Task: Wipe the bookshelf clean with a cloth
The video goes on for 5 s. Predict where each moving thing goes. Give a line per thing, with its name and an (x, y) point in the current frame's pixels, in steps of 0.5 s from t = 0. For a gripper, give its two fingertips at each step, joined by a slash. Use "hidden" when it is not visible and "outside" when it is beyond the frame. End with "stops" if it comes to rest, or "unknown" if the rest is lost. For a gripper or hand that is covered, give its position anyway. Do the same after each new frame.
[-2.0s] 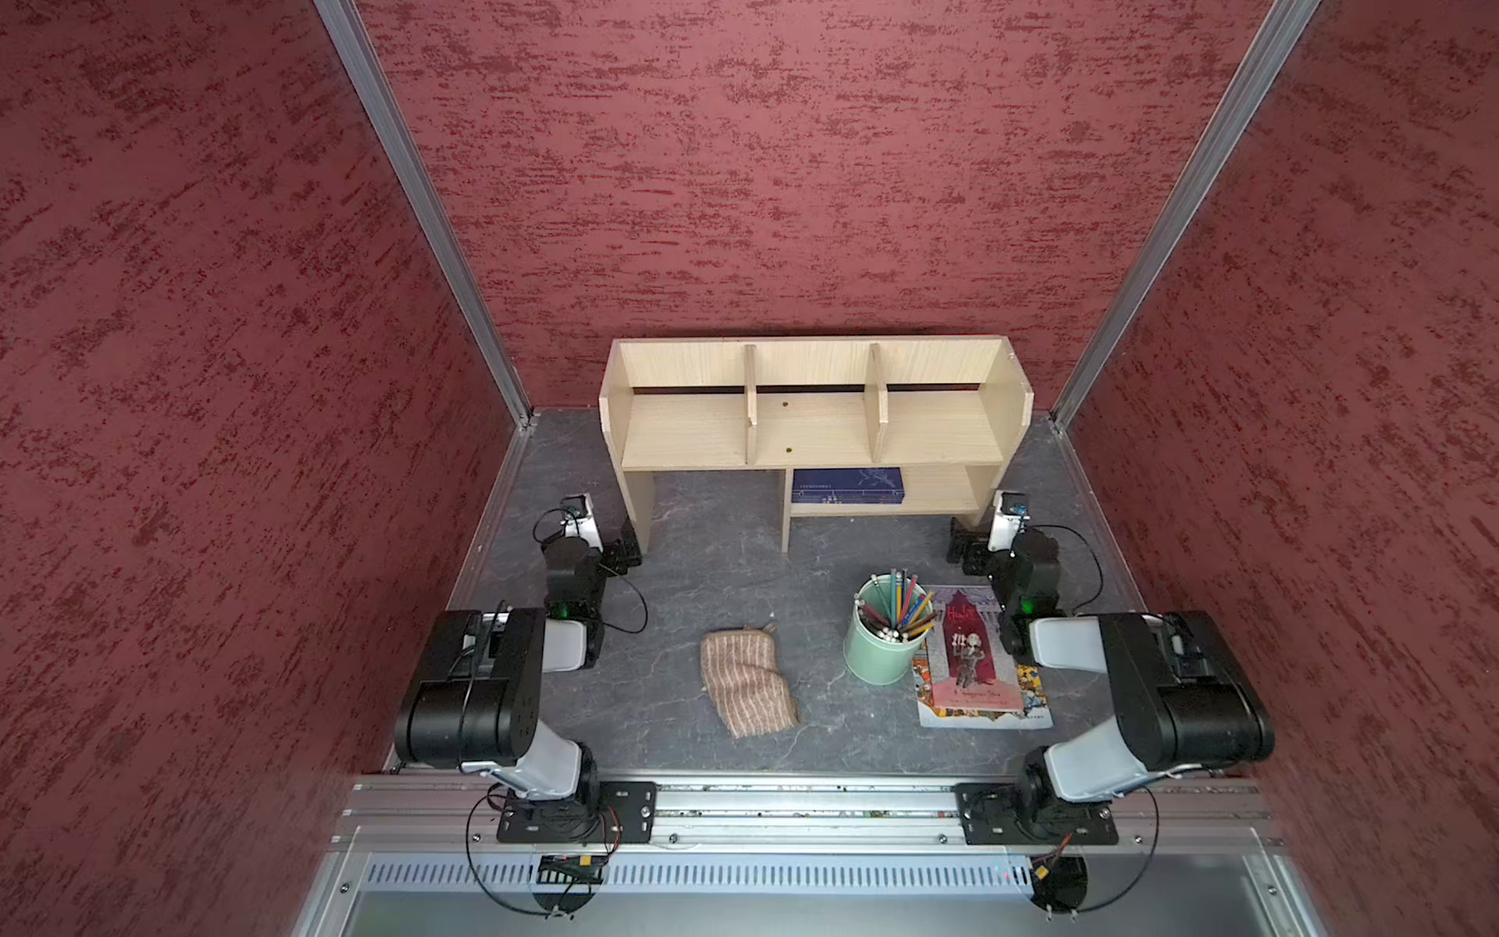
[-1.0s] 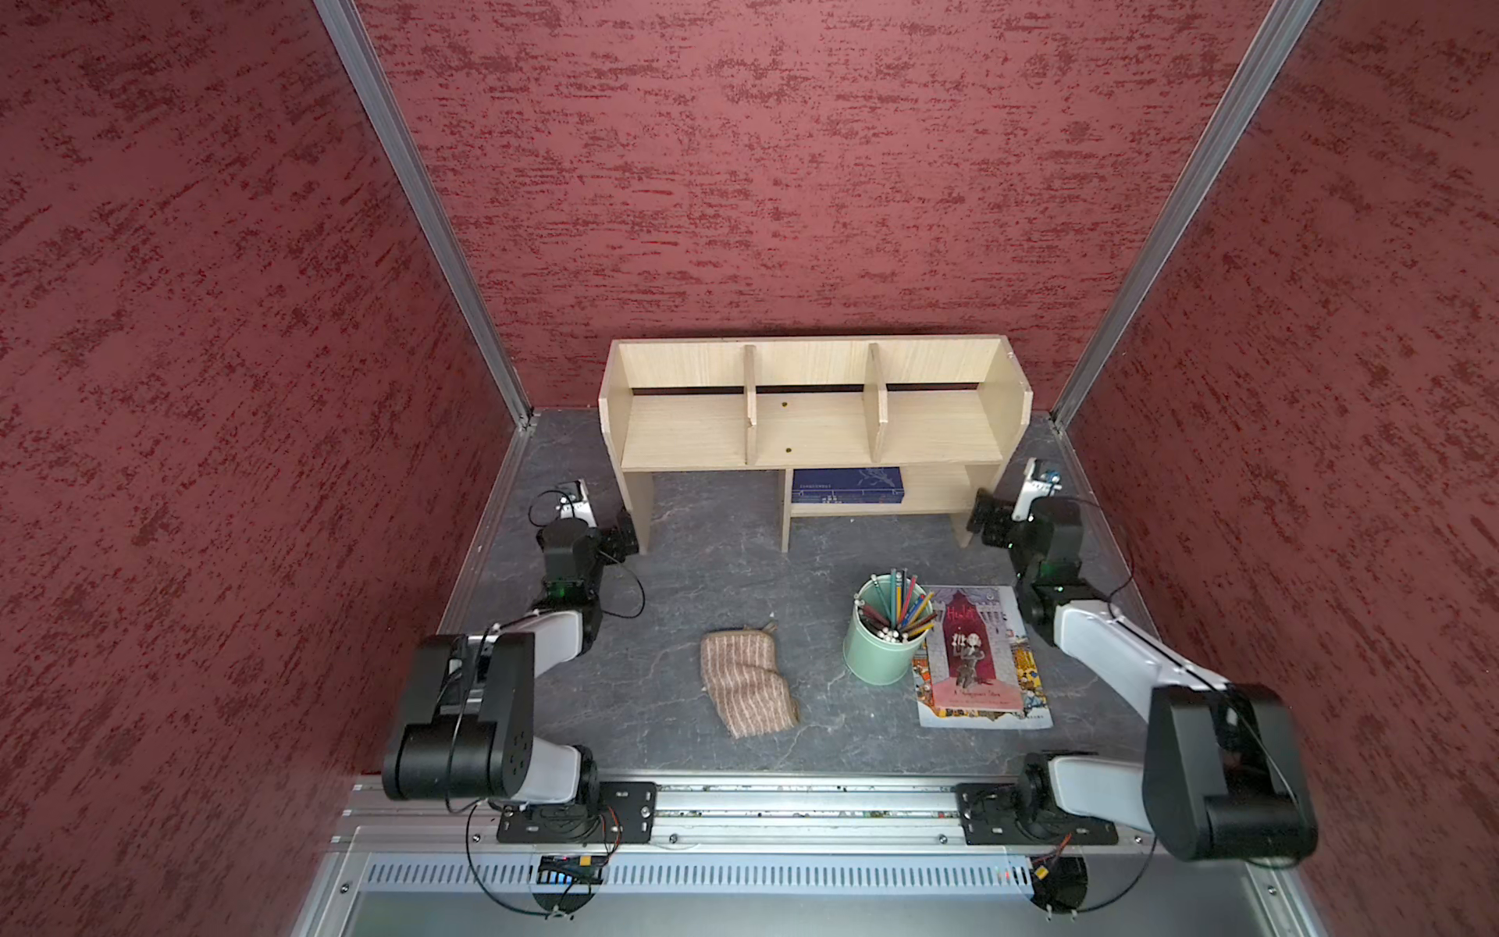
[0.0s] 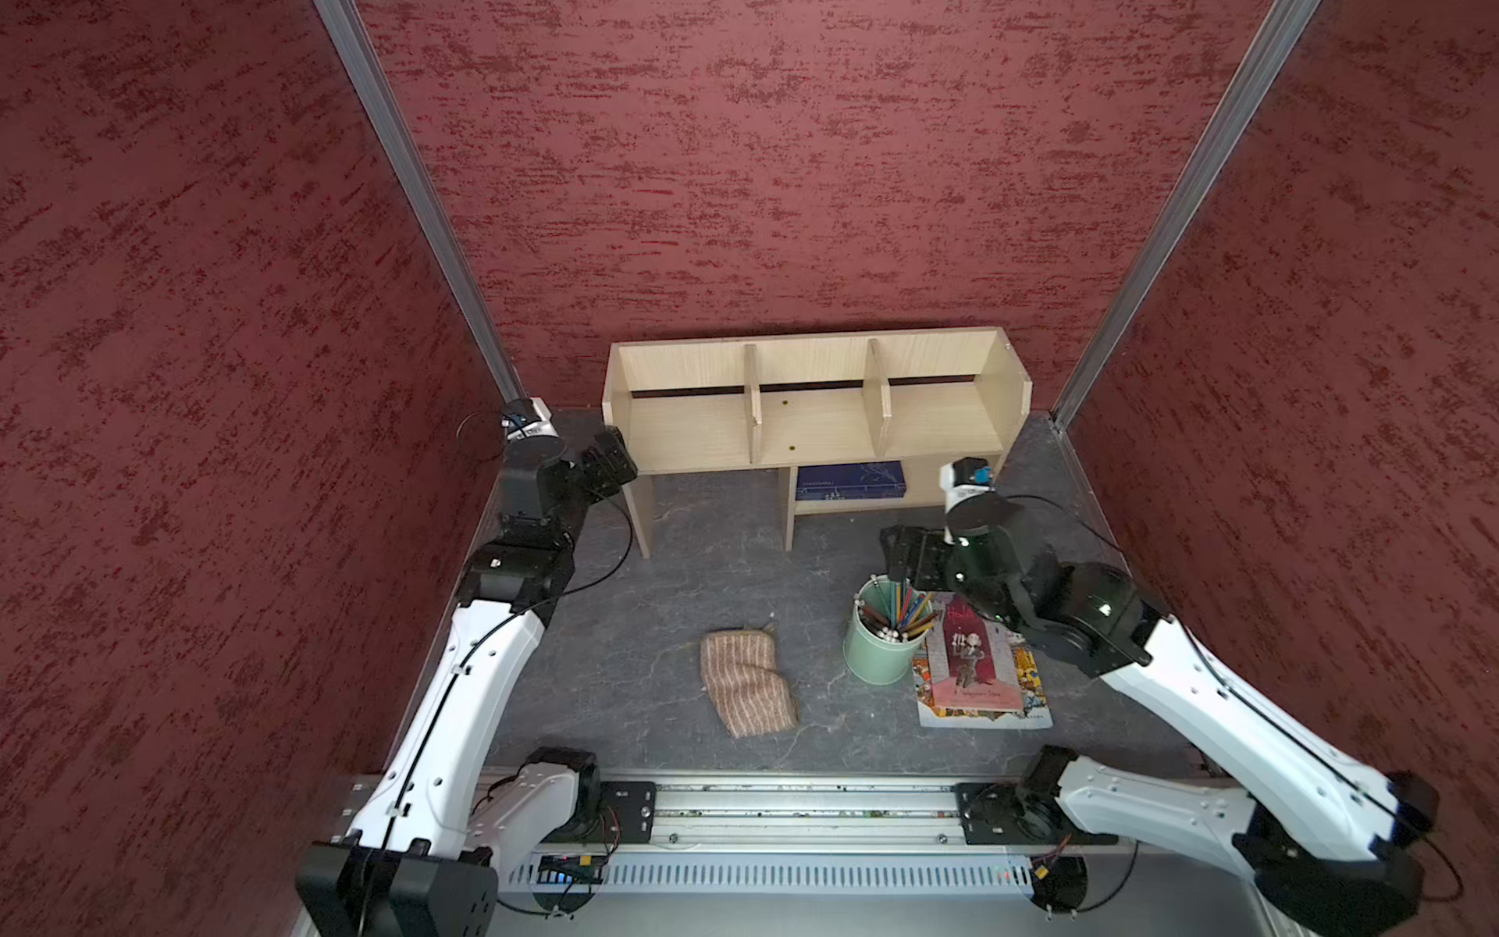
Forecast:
striped beige cloth: (747, 682) (749, 683) (757, 685) (770, 648) (777, 538) (840, 498) (933, 487) (896, 499) (811, 527) (841, 553) (972, 532)
robot's left gripper: (556, 460)/(616, 433) (557, 462)/(613, 431) (562, 466)/(616, 436) (576, 431)/(625, 402) (604, 404)/(631, 390) (609, 393)/(629, 383) stops
robot's right gripper: (879, 537)/(939, 539) (695, 700)/(745, 662) (721, 714)/(746, 696) (747, 631)/(749, 630) (800, 475)/(803, 474) (824, 479)/(826, 479) (986, 472)/(989, 473) (883, 483)/(885, 483) (778, 507)/(780, 506) (846, 523)/(848, 523) (976, 509)/(979, 509)

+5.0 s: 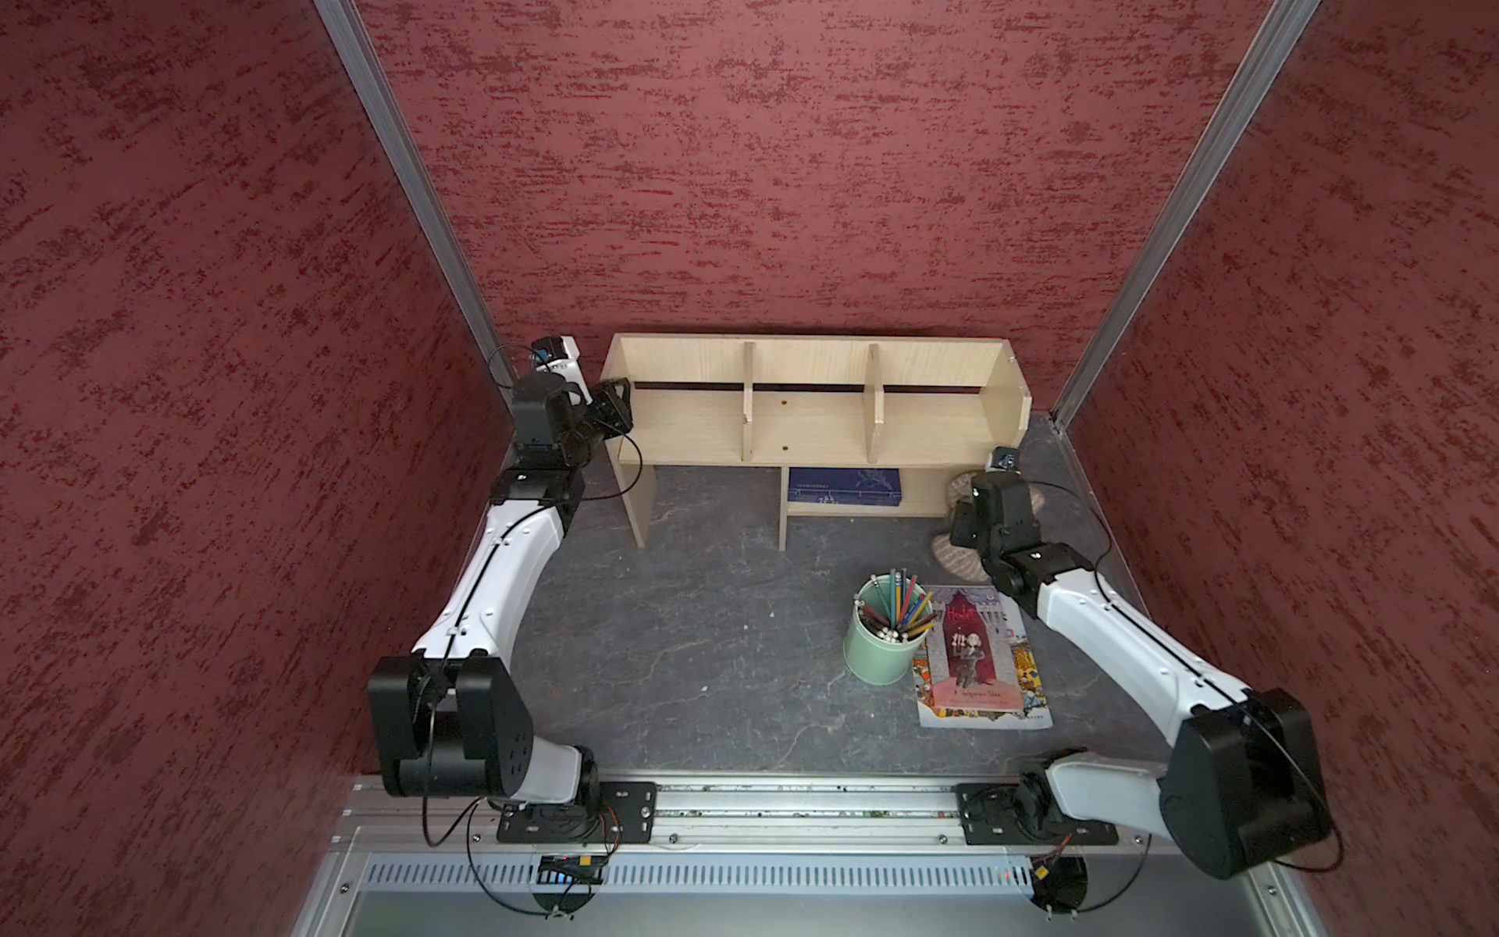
striped beige cloth: (972, 532) (911, 504) (748, 512) (663, 525) (651, 560) (744, 500) (903, 366) (906, 440) (923, 410) (918, 440) (930, 457)
robot's right gripper: (976, 509)/(979, 509) (915, 468)/(918, 468) (737, 476)/(739, 475) (639, 476)/(641, 475) (624, 525)/(627, 524) (739, 475)/(742, 474) (927, 333)/(931, 333) (927, 426)/(929, 426) (945, 364)/(947, 364) (900, 420)/(943, 425) (902, 398)/(965, 397)

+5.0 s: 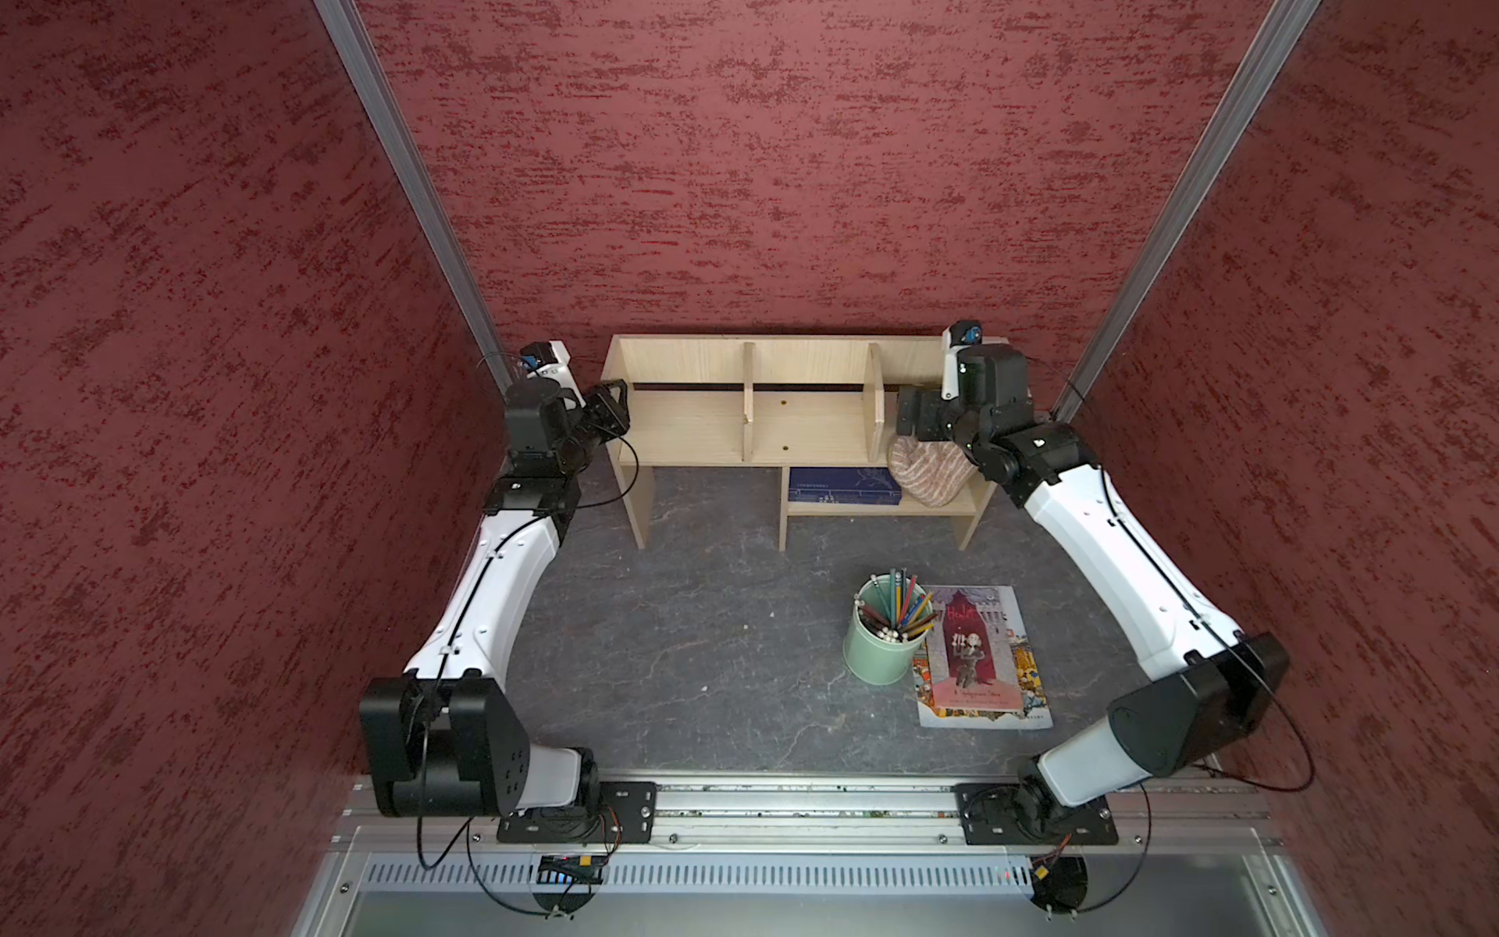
striped beige cloth: (930, 457) (925, 438) (923, 409) (925, 442) (932, 450) (932, 446) (934, 395) (924, 448) (928, 451) (920, 441) (909, 410)
robot's right gripper: (902, 398)/(965, 397) (937, 402)/(940, 402) (949, 360)/(952, 360) (925, 425)/(969, 429) (924, 396)/(985, 406) (930, 398)/(932, 398) (950, 329)/(953, 329) (927, 421)/(930, 421) (907, 419)/(966, 417) (915, 454)/(949, 452) (927, 393)/(931, 393)

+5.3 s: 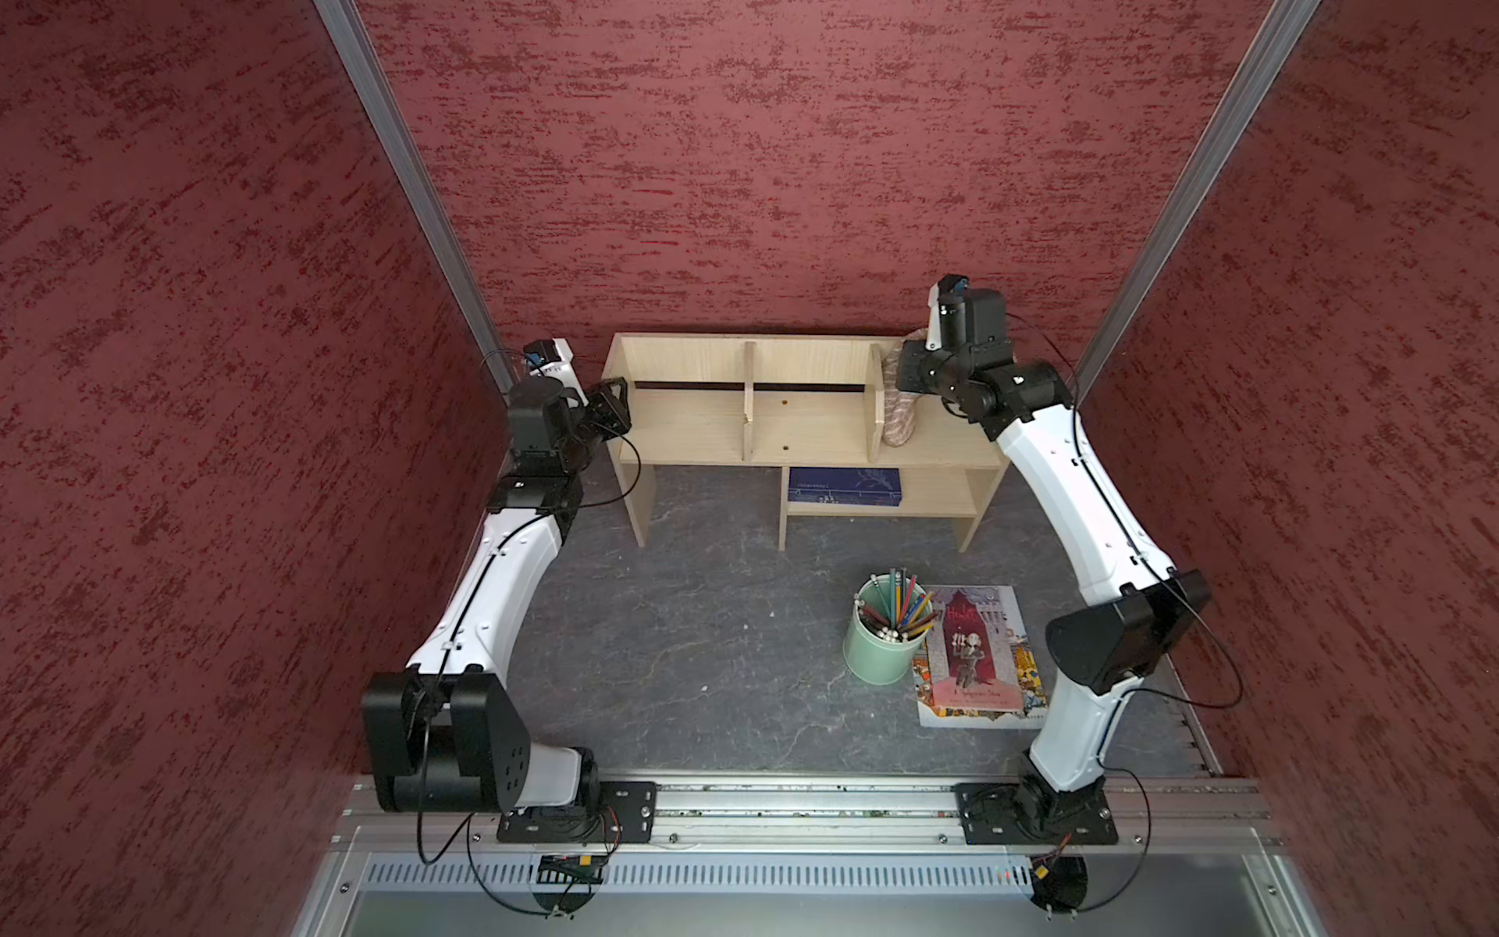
striped beige cloth: (902, 391) (961, 381) (979, 371) (933, 356) (894, 371) (888, 387) (881, 375) (945, 372) (1006, 408) (1002, 394) (947, 365)
robot's right gripper: (910, 358)/(913, 358) (1007, 340)/(1011, 341) (1031, 376)/(1035, 377) (952, 327)/(956, 328) (887, 344)/(890, 343) (892, 409)/(895, 409) (876, 344)/(879, 344) (956, 348)/(960, 348) (1043, 412)/(1047, 413) (1027, 364)/(1031, 365) (961, 338)/(964, 339)

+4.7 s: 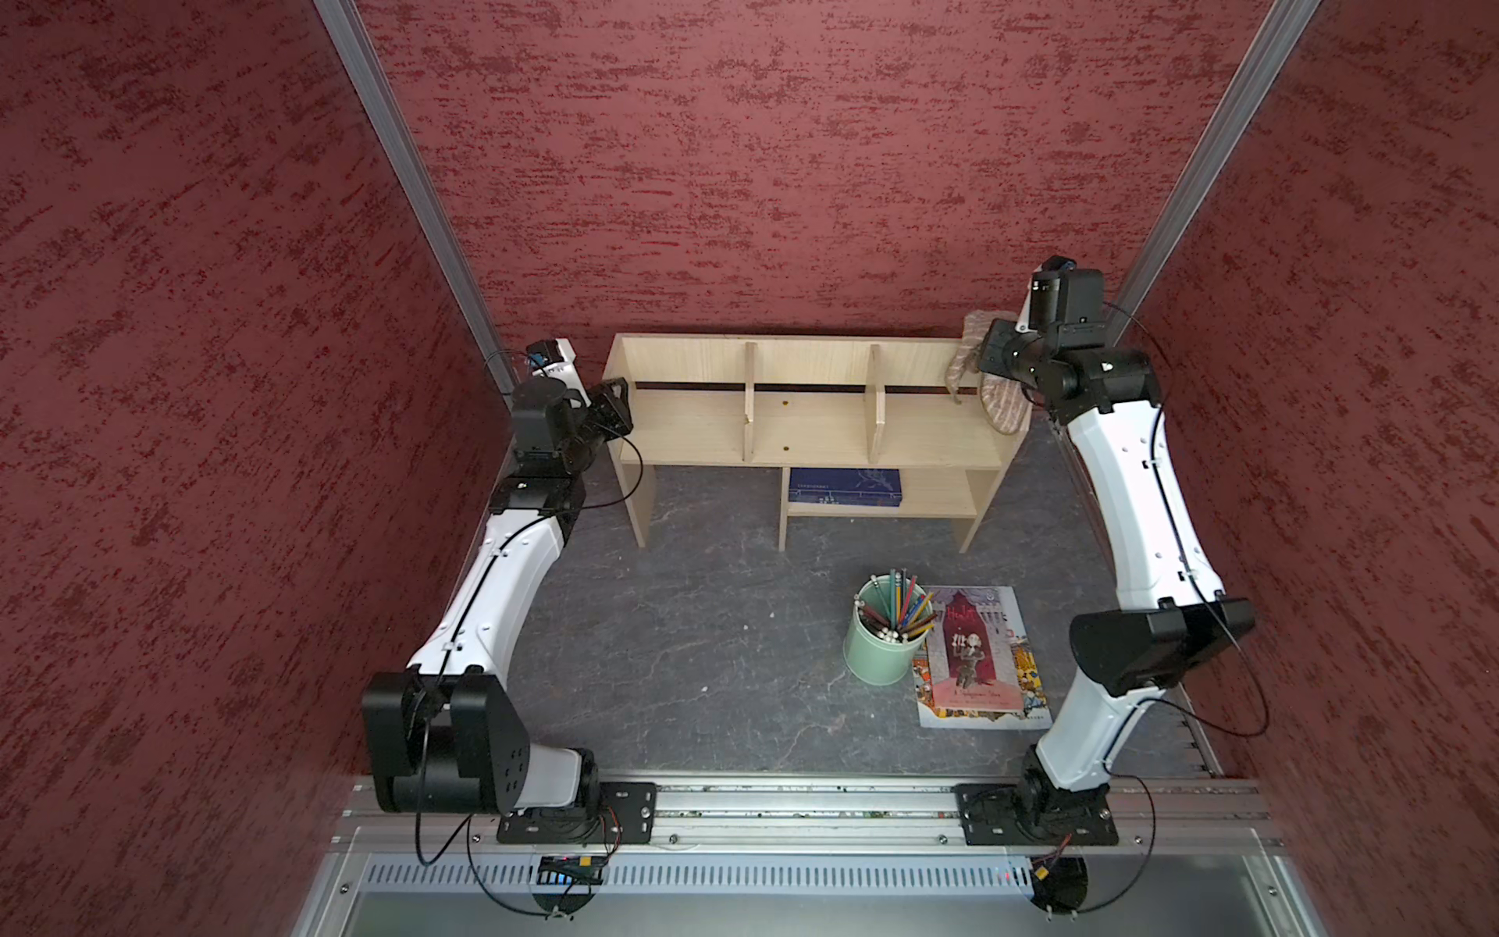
striped beige cloth: (993, 370) (917, 362) (876, 375) (846, 419) (792, 447) (790, 448) (785, 433) (799, 451) (805, 416) (798, 440) (819, 425)
robot's right gripper: (1002, 343)/(1006, 344) (928, 337)/(931, 338) (864, 374)/(868, 374) (837, 402)/(841, 401) (790, 422)/(793, 421) (828, 423)/(831, 422) (802, 394)/(806, 394) (814, 428)/(817, 428) (833, 372)/(837, 372) (789, 415)/(792, 414) (844, 396)/(848, 396)

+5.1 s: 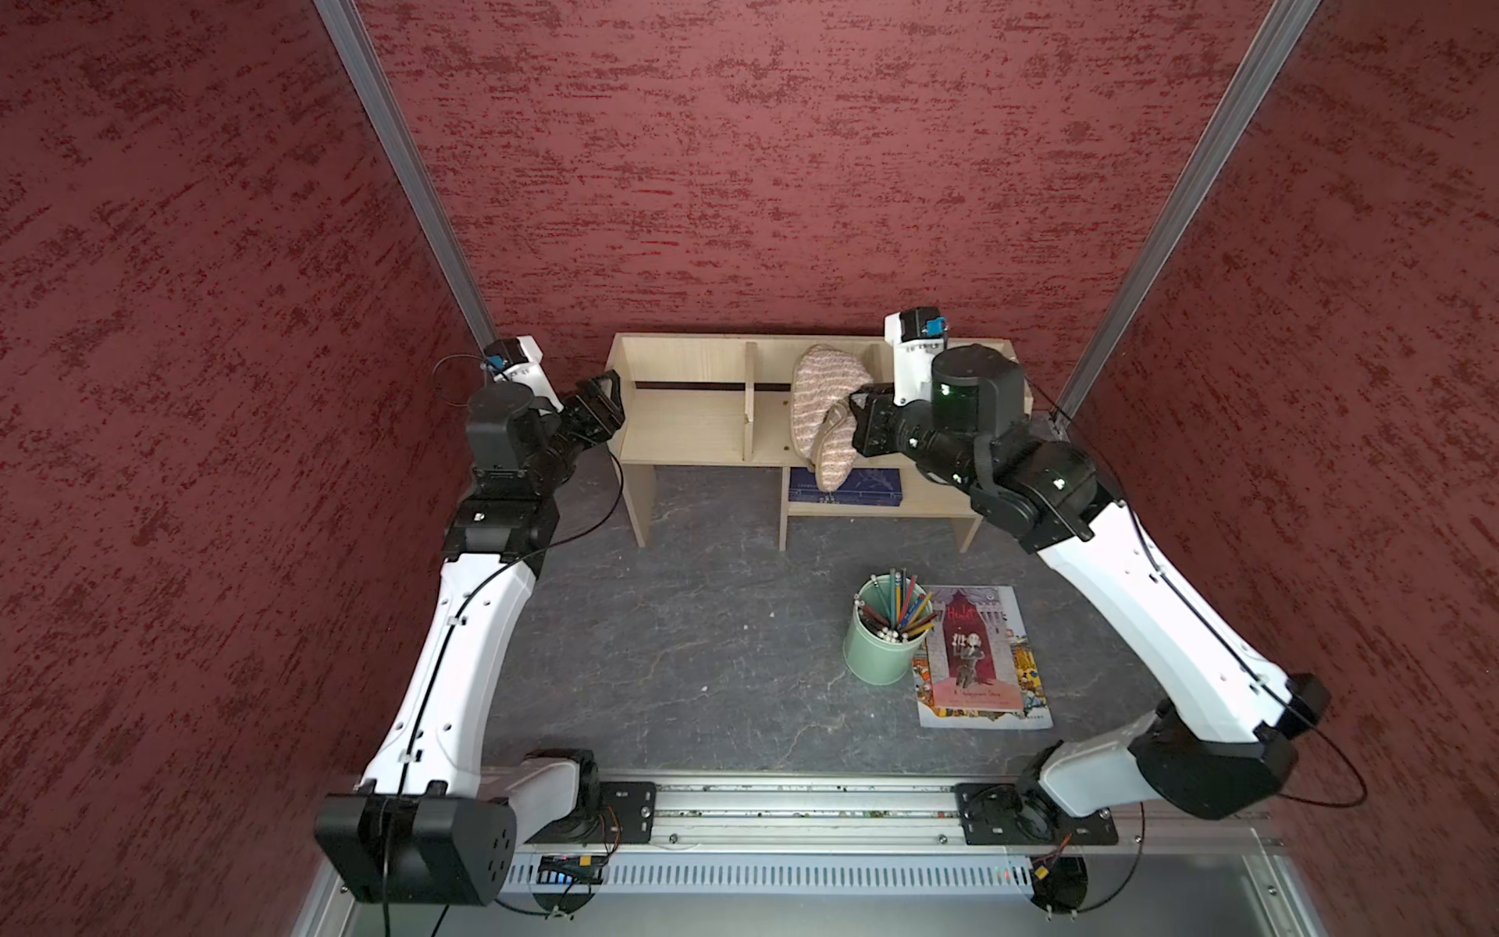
striped beige cloth: (827, 415) (782, 447) (764, 456) (740, 413) (702, 377) (711, 414) (714, 429) (712, 433) (710, 433) (705, 415) (698, 387)
robot's left gripper: (581, 392)/(616, 375) (728, 403)/(762, 416) (771, 425)/(775, 428) (719, 361)/(721, 362) (688, 355)/(690, 355) (691, 395)/(709, 395) (691, 401)/(717, 401) (698, 402)/(699, 402) (689, 409)/(723, 408) (720, 419)/(721, 419) (703, 368)/(704, 368)
robot's right gripper: (845, 393)/(849, 393) (792, 422)/(794, 421) (774, 436)/(776, 436) (822, 435)/(855, 434) (1010, 375)/(1072, 395) (988, 409)/(1042, 420) (999, 423)/(1023, 429) stops

